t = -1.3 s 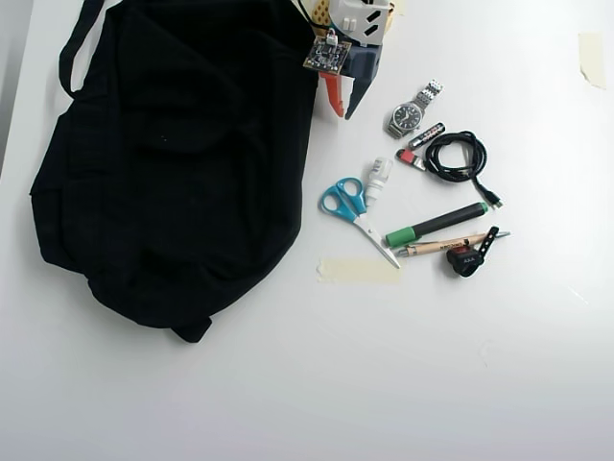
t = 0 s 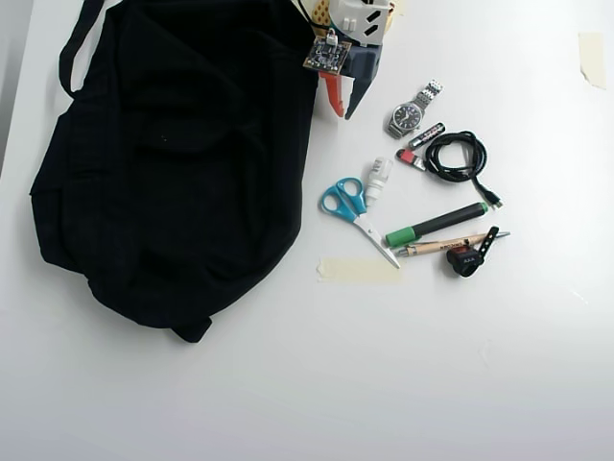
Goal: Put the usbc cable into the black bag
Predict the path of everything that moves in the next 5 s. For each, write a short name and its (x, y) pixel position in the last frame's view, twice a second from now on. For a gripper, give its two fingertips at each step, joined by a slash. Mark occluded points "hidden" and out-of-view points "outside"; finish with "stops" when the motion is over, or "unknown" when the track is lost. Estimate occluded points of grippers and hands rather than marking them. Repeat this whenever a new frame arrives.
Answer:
orange and blue gripper: (342, 116)/(346, 119) (349, 120)/(355, 123) (357, 124)/(363, 126) (365, 128)/(372, 130) (401, 117)/(410, 117) (439, 110)/(448, 110) (459, 120)/(474, 114) (444, 135)/(482, 119) (434, 150)/(484, 129) (431, 157)/(483, 138) (412, 162)/(464, 142)

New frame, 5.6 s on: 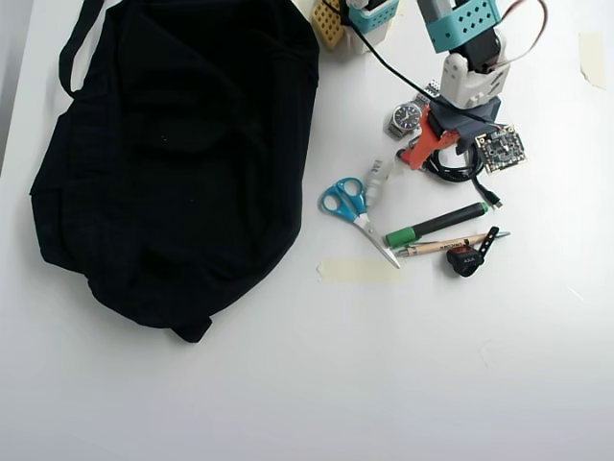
coiled black USB-C cable: (458, 159) (458, 159) (463, 162) (472, 169) (497, 176) (513, 159) (511, 111) (423, 116) (315, 100) (240, 88) (217, 86)
orange and blue gripper: (413, 169)/(460, 153) (422, 172)/(470, 155) (427, 181)/(477, 162) (434, 191)/(481, 169) (471, 181)/(481, 173) (482, 166)/(492, 159) (474, 125)/(485, 120) (389, 122)/(402, 119) (289, 90)/(301, 94) (221, 67)/(231, 78) (254, 77)/(262, 87)

